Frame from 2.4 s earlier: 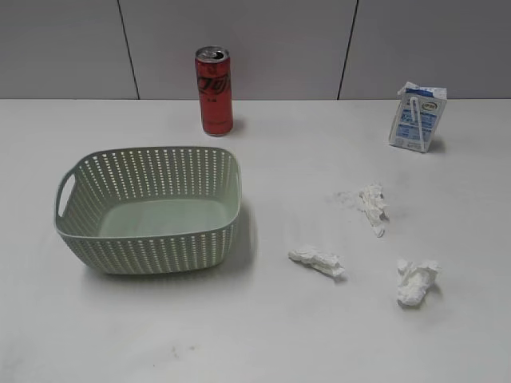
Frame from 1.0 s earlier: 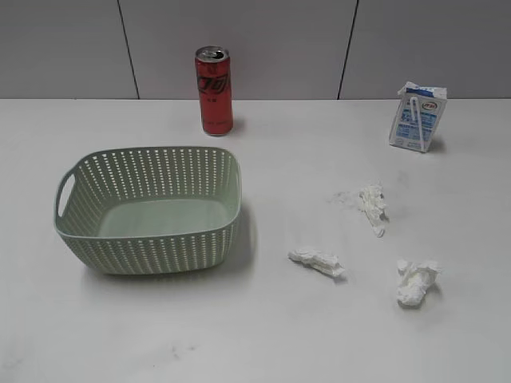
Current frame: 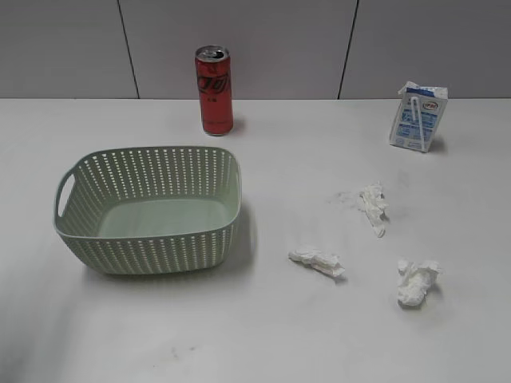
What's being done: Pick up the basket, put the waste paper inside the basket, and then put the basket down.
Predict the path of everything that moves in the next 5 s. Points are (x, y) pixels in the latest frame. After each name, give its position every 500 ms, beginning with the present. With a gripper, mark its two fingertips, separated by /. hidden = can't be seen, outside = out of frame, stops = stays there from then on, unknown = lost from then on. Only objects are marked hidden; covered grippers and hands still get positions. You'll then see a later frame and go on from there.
green perforated plastic basket: (148, 210) (148, 210) (144, 209) (129, 200) (118, 206) (113, 211) (113, 208) (113, 209) (112, 210) stops
crumpled white paper wad: (418, 282) (418, 282) (418, 282) (418, 282) (418, 282) (418, 283) (387, 248) (277, 188) (155, 200) (146, 235) (149, 245)
robot's left gripper: outside (35, 187)/(83, 191) (65, 225)/(75, 226) (57, 207)/(57, 207) (28, 236)/(28, 236) (30, 232)/(30, 232) (31, 230)/(31, 230) (31, 230)/(31, 230) (31, 230)/(31, 230) (30, 233)/(30, 233) (30, 234)/(30, 234)
robot's right gripper: outside outside outside outside (465, 272)/(509, 277) (401, 279)/(442, 279) (413, 281)/(416, 281) (214, 88)/(216, 87) (125, 147)/(173, 124) (343, 103)/(389, 95) (346, 201)/(385, 194)

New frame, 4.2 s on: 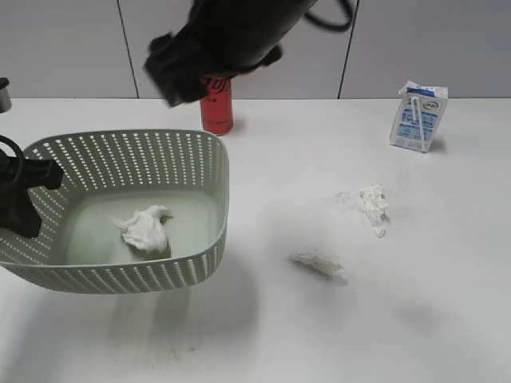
green perforated plastic basket: (112, 211) (111, 212) (111, 213) (111, 214) (111, 215) (111, 215) (110, 215) (94, 224) (80, 225) (78, 225) (88, 226)
crumpled white paper wad: (145, 229) (147, 239) (149, 246) (148, 247) (148, 247) (135, 255) (120, 265) (93, 276) (77, 275) (75, 275) (89, 276)
ragged white paper strip: (373, 208) (373, 208) (367, 197) (344, 148) (320, 100) (262, 150) (197, 219) (167, 245) (150, 243) (148, 242) (161, 243)
rolled white paper wad: (317, 262) (317, 262) (317, 262) (317, 262) (317, 262) (317, 262) (317, 262) (317, 262) (317, 262) (303, 224) (236, 96)
robot's left gripper: (31, 232)/(31, 232) (30, 233)/(30, 233) (29, 234)/(29, 234) (29, 235)/(29, 235) (29, 235)/(29, 235) (29, 235)/(29, 235) (28, 235)/(28, 235) outside outside outside (5, 244)/(5, 244)
robot's right gripper: (174, 95)/(225, 73) (354, 152)/(398, 144) (351, 206)/(391, 201) (354, 211)/(379, 209) (334, 107)/(335, 107) (160, 85)/(164, 83) (171, 83)/(224, 61) (320, 195)/(358, 167) (298, 264)/(330, 239) (318, 259)/(318, 259) (216, 49)/(216, 48)

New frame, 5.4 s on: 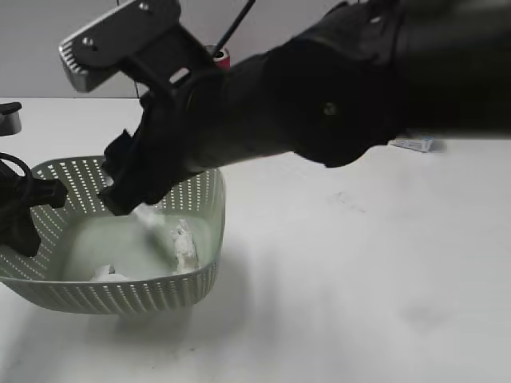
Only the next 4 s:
green perforated plastic basket: (113, 232) (116, 218) (152, 164) (173, 159) (176, 178) stops
crumpled white paper wad: (112, 282) (121, 265) (161, 200) (180, 191) (182, 204) stops
ragged white paper strip: (184, 248) (188, 232) (212, 176) (224, 168) (223, 182) stops
rolled white paper wad: (141, 207) (139, 235) (170, 178) (187, 171) (186, 187) stops
robot's left gripper: (29, 251)/(29, 251) (33, 237)/(33, 237) (78, 180)/(78, 180) (108, 174)/(108, 174) (95, 190)/(125, 188) (11, 143)/(66, 145) outside outside outside
robot's right gripper: (116, 161)/(147, 135) (270, 71)/(312, 57) (505, 41)/outside outside outside stops

